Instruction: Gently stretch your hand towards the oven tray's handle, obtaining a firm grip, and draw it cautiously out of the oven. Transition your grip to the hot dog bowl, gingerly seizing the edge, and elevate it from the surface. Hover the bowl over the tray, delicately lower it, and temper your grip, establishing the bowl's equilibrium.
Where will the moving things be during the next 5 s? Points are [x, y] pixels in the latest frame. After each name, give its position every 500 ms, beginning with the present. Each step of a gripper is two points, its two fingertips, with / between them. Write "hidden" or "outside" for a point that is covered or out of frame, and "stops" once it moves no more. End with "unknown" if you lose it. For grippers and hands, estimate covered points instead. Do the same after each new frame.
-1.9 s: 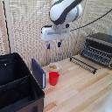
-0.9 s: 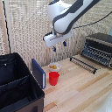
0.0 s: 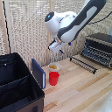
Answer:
gripper: [69, 45]/[62, 52] [72, 44]/[66, 52] [76, 44]/[71, 52] [80, 45]/[75, 52] [85, 46]/[80, 53] [90, 46]/[85, 53] [90, 47]/[86, 54] [93, 48]/[89, 54] [96, 49]/[92, 56] [97, 50]/[93, 55] [96, 51]/[95, 51]

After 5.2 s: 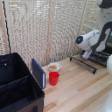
gray metal oven tray: [103, 50] [99, 51] [96, 52] stops
gripper: [95, 51]/[95, 51] [89, 53]/[89, 53] [85, 55]/[85, 56] [84, 53]/[81, 59] [83, 46]/[79, 54] [85, 44]/[79, 51] [86, 46]/[79, 52] [86, 48]/[77, 53] [82, 50]/[73, 53] [74, 52]/[65, 53] [69, 57]/[60, 57]

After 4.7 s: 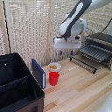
white bowl with hot dog: [55, 67] [55, 67] [55, 67] [55, 67] [56, 67] [57, 66] [58, 59] [61, 49] [69, 42] [77, 40] [86, 41]
gripper: [72, 54]/[62, 54] [68, 59]/[59, 59] [68, 64]/[59, 64] [68, 67]/[59, 67] [66, 69]/[61, 69] [63, 66]/[63, 66] [64, 60]/[64, 60] [68, 49]/[67, 49] [76, 42]/[75, 42] [84, 40]/[83, 40] [92, 42]/[92, 42]

